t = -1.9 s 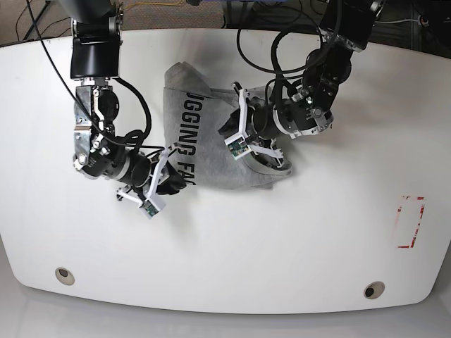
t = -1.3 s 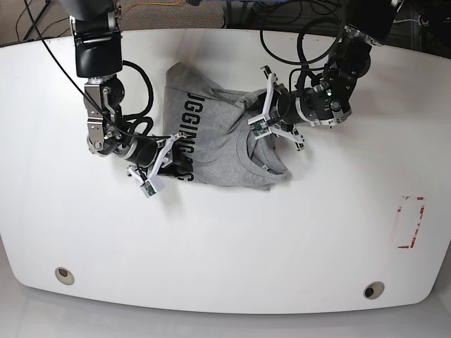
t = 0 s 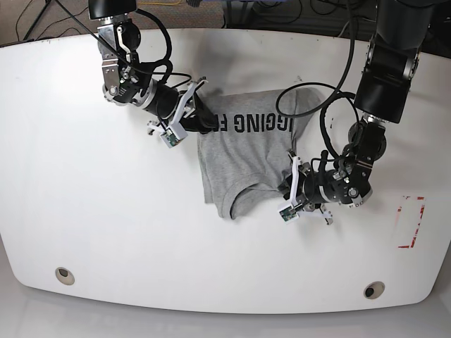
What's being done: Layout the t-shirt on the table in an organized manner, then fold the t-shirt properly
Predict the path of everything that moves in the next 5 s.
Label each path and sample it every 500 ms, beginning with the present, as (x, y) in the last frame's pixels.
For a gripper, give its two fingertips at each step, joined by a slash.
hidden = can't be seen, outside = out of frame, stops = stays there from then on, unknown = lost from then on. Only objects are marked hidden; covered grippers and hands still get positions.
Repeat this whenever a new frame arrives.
gray t-shirt: (249, 148) (250, 150) (250, 150) (250, 150) (258, 150) (265, 151) (296, 142) (362, 137) (406, 132) (417, 126) (428, 121)
robot's left gripper: (283, 199)/(279, 194) (285, 241)/(280, 234) (266, 229)/(261, 222) (253, 210)/(246, 205) (226, 177)/(219, 173) (250, 163)/(243, 160) (288, 148)/(283, 144) (358, 140)/(353, 136) (411, 135)/(406, 132) (431, 129)/(426, 126) (440, 123)/(434, 121)
robot's right gripper: (215, 128)/(211, 132) (218, 132)/(213, 136) (197, 145)/(193, 149) (157, 162)/(152, 166) (148, 168)/(142, 171) (149, 166)/(143, 169) (151, 166)/(146, 169) (152, 163)/(146, 166) stops

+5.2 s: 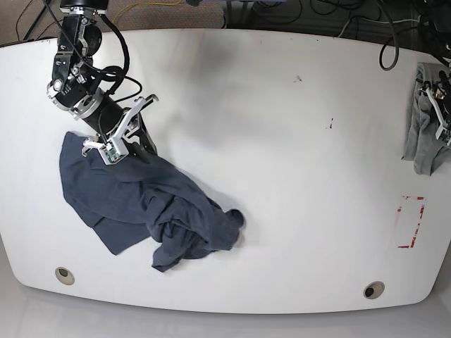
navy blue t-shirt: (145, 201) (150, 201) (155, 201) (156, 201) (156, 201) (156, 201) (156, 201) (156, 201) (157, 201) (169, 201) (174, 203)
robot's left gripper: (439, 130)/(433, 127) (441, 148)/(435, 144) (430, 156)/(424, 152) (412, 160)/(406, 157) (379, 195)/(372, 192) (333, 205)/(327, 201) (318, 195)/(311, 191) (320, 190)/(307, 182) (321, 191)/(308, 183) (320, 179)/(307, 171) (327, 173)/(314, 166)
robot's right gripper: (154, 158)/(148, 161) (154, 151)/(149, 154) (155, 149)/(149, 153) (153, 146)/(147, 149) (157, 167)/(139, 179) (172, 213)/(146, 228) (182, 258)/(159, 265) (189, 258)/(168, 258) (199, 232)/(178, 234) (219, 234)/(211, 235) (212, 244)/(210, 245)

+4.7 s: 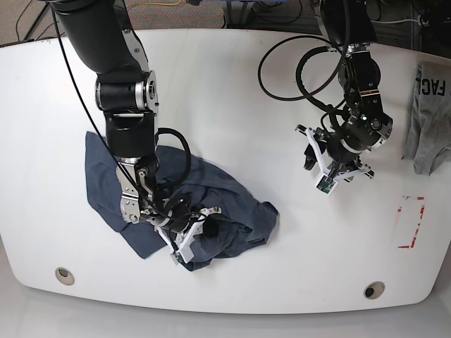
gray t-shirt: (433, 118) (433, 118) (432, 110) (432, 102) (432, 94) hidden hidden hidden hidden hidden hidden
navy blue t-shirt: (174, 200) (173, 206) (212, 222) (250, 238) (289, 254) (258, 220) (232, 192) (228, 183) stops
robot's left gripper: (320, 179)/(307, 171) (327, 170)/(314, 163) (325, 168)/(312, 161) (321, 171)/(308, 164) (316, 171)/(303, 164) (315, 172)/(302, 165) (300, 165)/(288, 158) (292, 165)/(280, 158) (299, 167)/(287, 159) (299, 163)/(287, 156) (300, 163)/(288, 155)
robot's right gripper: (215, 236)/(213, 237) (215, 256)/(212, 257) (251, 276)/(249, 279) (290, 314)/(287, 318) (281, 335)/outside (259, 251)/(256, 254) (238, 227)/(218, 246) (224, 225)/(204, 245) (216, 228)/(196, 245) (229, 247)/(210, 260) (237, 245)/(219, 252)

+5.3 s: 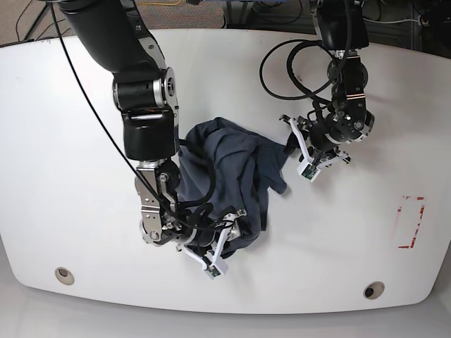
navy blue t-shirt: (228, 183) (228, 183) (228, 183) (228, 183) (228, 183) (229, 183) (232, 183) (240, 188) (252, 197) (263, 206) (273, 217)
robot's left gripper: (299, 163)/(288, 155) (299, 163)/(287, 156) (299, 163)/(288, 155) (299, 162)/(287, 155) (299, 159)/(287, 152) (302, 158)/(290, 151) (297, 160)/(285, 154) (296, 159)/(284, 153) (297, 160)/(285, 153) (318, 164)/(305, 158) (322, 167)/(309, 161)
robot's right gripper: (244, 238)/(227, 246) (237, 238)/(219, 246) (252, 223)/(235, 236) (266, 215)/(251, 232) (270, 209)/(252, 229) (262, 201)/(251, 213) (261, 213)/(260, 215) (256, 232)/(254, 234) (257, 253)/(255, 255) (271, 259)/(269, 261) (280, 273)/(278, 276)

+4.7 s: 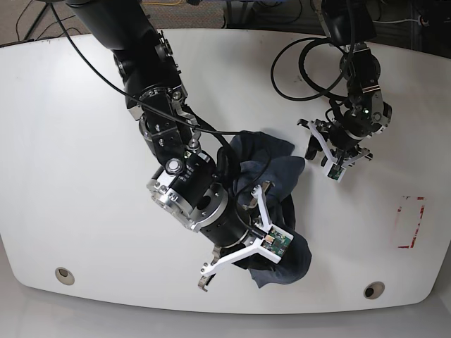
navy blue t-shirt: (266, 208) (278, 223) (294, 244) (284, 246) (281, 242) (276, 241) (268, 236) (267, 236) (267, 237) (259, 244) (242, 250)
robot's left gripper: (321, 167)/(309, 161) (323, 167)/(310, 161) (320, 175)/(307, 169) (287, 181)/(274, 173) (263, 167)/(252, 157) (251, 147)/(241, 135) (251, 157)/(241, 145) (239, 165)/(230, 153) (226, 161)/(220, 153) (225, 162)/(224, 161) (276, 182)/(275, 182)
robot's right gripper: (271, 267)/(269, 270) (292, 285)/(290, 288) (295, 318)/(293, 321) (293, 318)/(291, 321) (291, 314)/(289, 317) (282, 316)/(280, 319) (274, 309)/(272, 312) (274, 307)/(272, 310) (275, 308)/(272, 311) (271, 310)/(269, 313) (215, 328)/(212, 330)

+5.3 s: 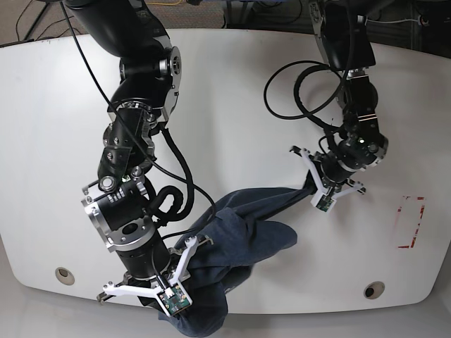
navy blue t-shirt: (222, 250) (237, 244) (252, 256) (259, 276) (243, 232) (233, 184) (237, 173) (242, 162) (247, 151) stops
robot's left gripper: (308, 194)/(307, 194) (352, 218)/(351, 217) (392, 279)/(391, 279) (419, 324)/(417, 323) (398, 266)/(397, 265) (397, 181)/(396, 180) (389, 133)/(388, 133) (390, 132)/(389, 132) (394, 134)/(393, 133) stops
robot's right gripper: (180, 316)/(177, 318) (174, 294)/(171, 296) (156, 335)/(153, 336) outside (153, 246)/(150, 246) (174, 168)/(172, 168) (187, 121)/(163, 125) (198, 130)/(172, 138) (233, 150)/(207, 162) (213, 157)/(188, 168) (208, 133)/(184, 144)

